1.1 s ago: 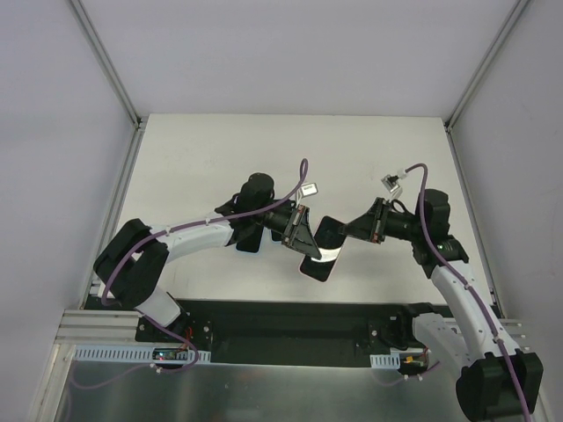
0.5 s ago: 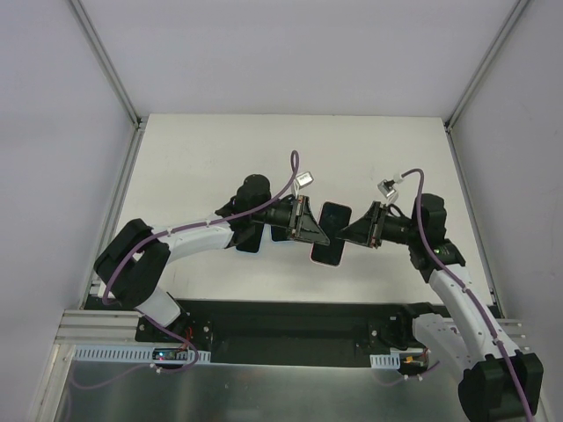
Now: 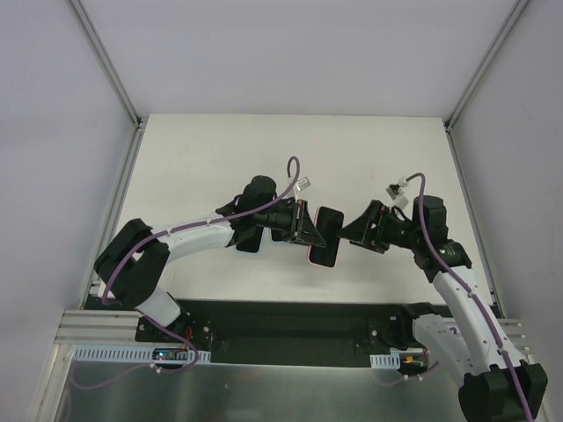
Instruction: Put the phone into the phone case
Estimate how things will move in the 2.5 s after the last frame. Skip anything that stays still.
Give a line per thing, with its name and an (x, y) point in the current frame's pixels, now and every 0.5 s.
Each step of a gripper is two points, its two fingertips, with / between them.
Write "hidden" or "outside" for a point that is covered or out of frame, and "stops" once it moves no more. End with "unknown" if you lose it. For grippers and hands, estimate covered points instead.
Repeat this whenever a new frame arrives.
black phone in pink case: (325, 236) (326, 223) (321, 229) stops
robot's left gripper: (324, 243)/(326, 243) (325, 230)/(327, 229) (322, 232)/(324, 231) (307, 235)/(324, 229) (292, 205)/(312, 210) (249, 223)/(269, 236)
robot's right gripper: (337, 233)/(350, 240) (364, 228)/(389, 233) (368, 233)/(395, 239) (365, 243)/(392, 248) (374, 246)/(400, 249) (380, 252)/(406, 252)

